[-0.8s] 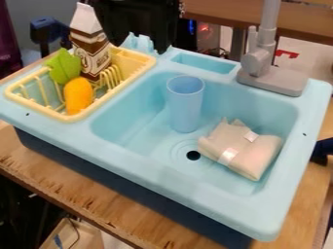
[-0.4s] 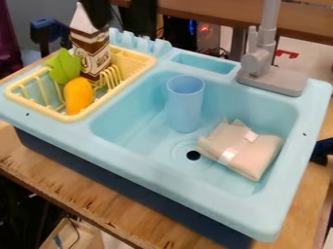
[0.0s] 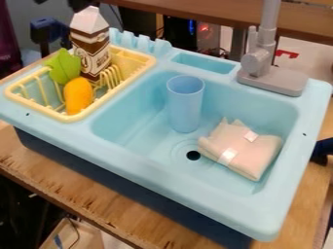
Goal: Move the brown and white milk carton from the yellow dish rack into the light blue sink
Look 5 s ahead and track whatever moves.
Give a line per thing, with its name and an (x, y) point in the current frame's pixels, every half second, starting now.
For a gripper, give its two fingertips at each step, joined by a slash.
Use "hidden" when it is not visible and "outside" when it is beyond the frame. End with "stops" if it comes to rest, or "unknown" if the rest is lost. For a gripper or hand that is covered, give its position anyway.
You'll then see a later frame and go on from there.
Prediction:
brown and white milk carton: (91, 47) (91, 47) (91, 47) (91, 47) (91, 47) (94, 41) (100, 17) (129, 19) (179, 53) (222, 105) (221, 138)
black robot gripper: (40, 3)/(77, 11) (59, 6)/(89, 9) (67, 8)/(93, 9) (60, 8)/(89, 12) (66, 17)/(95, 18) (76, 20)/(104, 24) (79, 6)/(109, 7) (103, 0)/(140, 1) (151, 21)/(196, 28) (200, 72)/(247, 90) (201, 107)/(246, 127)

